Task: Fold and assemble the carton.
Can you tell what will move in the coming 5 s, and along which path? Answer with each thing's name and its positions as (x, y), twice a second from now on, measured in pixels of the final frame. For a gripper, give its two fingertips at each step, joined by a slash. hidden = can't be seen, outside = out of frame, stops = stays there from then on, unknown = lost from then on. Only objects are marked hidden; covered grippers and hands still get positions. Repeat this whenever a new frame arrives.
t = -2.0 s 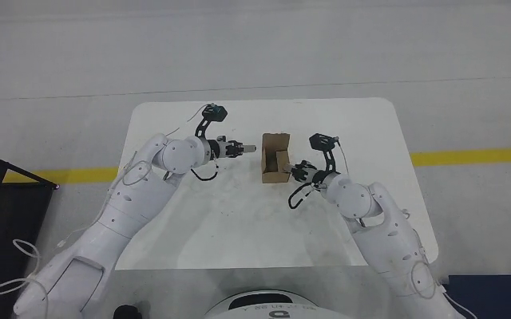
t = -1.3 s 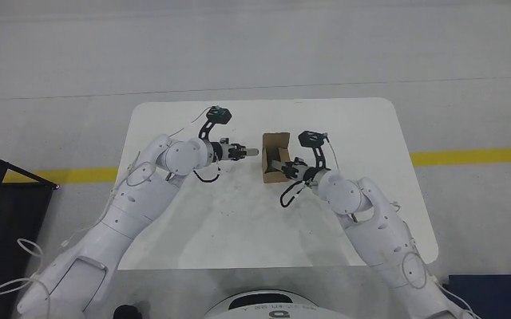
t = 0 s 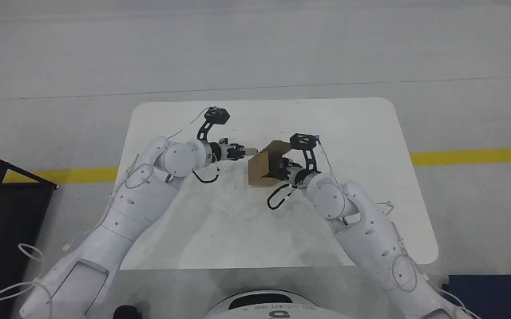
small brown cardboard carton: (267, 166) (260, 165) (253, 166) (250, 165) (253, 161) (262, 163) (264, 165) (264, 166) (261, 171) (256, 177) (254, 179)
robot's left gripper: (226, 146)/(258, 152) (222, 150)/(253, 157) (203, 144)/(233, 145) (213, 154)/(242, 164) (236, 158)/(241, 160) (247, 158)/(250, 159) (205, 140)/(240, 149) (222, 149)/(256, 164) (211, 138)/(247, 148) (199, 138)/(235, 148) (195, 148)/(228, 165)
robot's right gripper: (278, 164)/(279, 164) (266, 163)/(278, 165) (258, 164)/(270, 166) (255, 168)/(269, 169) (255, 167)/(270, 168) (280, 161)/(301, 162) (288, 147)/(303, 149) (283, 134)/(291, 137) (264, 155)/(274, 153) (256, 177)/(278, 163) (258, 178)/(269, 170)

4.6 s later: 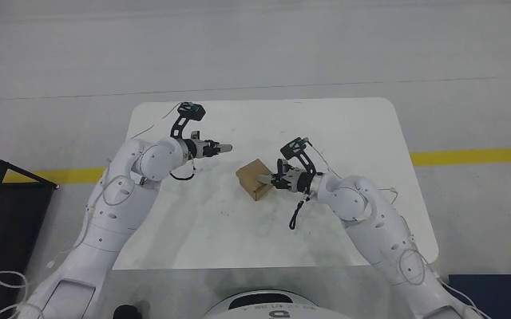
small brown cardboard carton: (255, 179) (254, 179) (252, 179) (250, 179) (249, 180) stops
robot's left gripper: (197, 138)/(233, 149) (196, 150)/(228, 169) (202, 155)/(232, 179) (206, 157)/(236, 183) (207, 155)/(238, 181) (203, 156)/(233, 181) (204, 159)/(233, 186) (207, 155)/(237, 182) (197, 155)/(227, 181) (204, 152)/(234, 179) (197, 153)/(227, 179)
robot's right gripper: (257, 179)/(278, 165) (257, 178)/(269, 170) (256, 176)/(269, 168) (254, 176)/(266, 169) (252, 177)/(263, 170) (253, 170)/(264, 167) (252, 170)/(264, 168) (250, 173)/(260, 171) stops

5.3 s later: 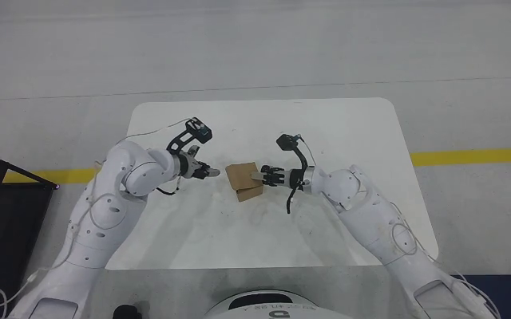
robot's left gripper: (194, 151)/(220, 175) (205, 153)/(224, 176) (213, 159)/(227, 177) (220, 162)/(232, 180) (220, 162)/(232, 179) (217, 161)/(229, 178) (211, 156)/(225, 173) (215, 158)/(228, 175) (219, 159)/(232, 176) (216, 158)/(229, 175) (212, 150)/(227, 167)
robot's right gripper: (250, 175)/(261, 174) (250, 176)/(263, 174) (248, 179)/(261, 176) (245, 181)/(259, 179) stops

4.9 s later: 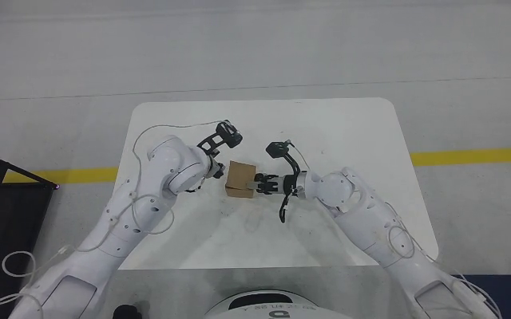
robot's left gripper: (212, 154)/(226, 172) (216, 154)/(232, 171) (217, 156)/(232, 173) (217, 153)/(233, 171) (212, 153)/(229, 171) (214, 156)/(229, 173) (213, 150)/(232, 168) (210, 152)/(228, 170) (217, 155)/(232, 171) (219, 154)/(234, 170) (220, 154)/(237, 172)

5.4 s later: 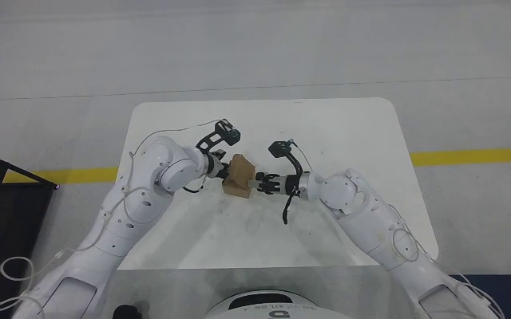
robot's left gripper: (220, 156)/(236, 173) (219, 158)/(234, 173) (226, 166)/(230, 170) (224, 165)/(224, 166) (225, 167)/(226, 167) (228, 167)/(228, 167) (229, 169)/(229, 170) (229, 168)/(229, 168) (222, 164)/(238, 173) (226, 165)/(232, 168) (217, 159)/(240, 169)
robot's right gripper: (245, 184)/(256, 180) (246, 183)/(256, 180) (246, 183)/(256, 180) (245, 183)/(256, 180) (240, 184)/(262, 175) (232, 200)/(261, 172) (237, 183)/(262, 166) (243, 175)/(258, 166) stops

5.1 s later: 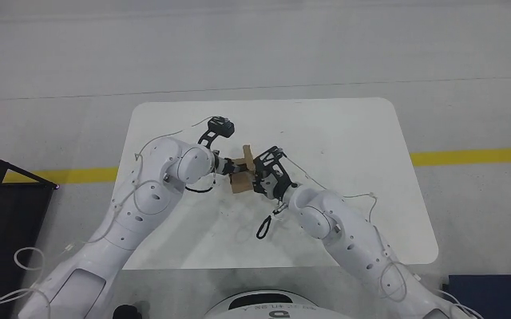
robot's left gripper: (213, 157)/(243, 170) (214, 159)/(246, 174) (230, 167)/(230, 167) (229, 164)/(231, 165) (198, 149)/(235, 163) (182, 147)/(222, 158) (184, 145)/(223, 157) (204, 145)/(241, 161) (198, 141)/(236, 154) (185, 141)/(223, 151) (185, 144)/(223, 155)
robot's right gripper: (243, 175)/(257, 167) (243, 175)/(257, 166) (244, 175)/(258, 166) (242, 177)/(256, 167) (255, 169)/(267, 160) (254, 166)/(268, 161) (248, 169)/(262, 163) (249, 169)/(262, 164) (246, 172)/(258, 166) stops

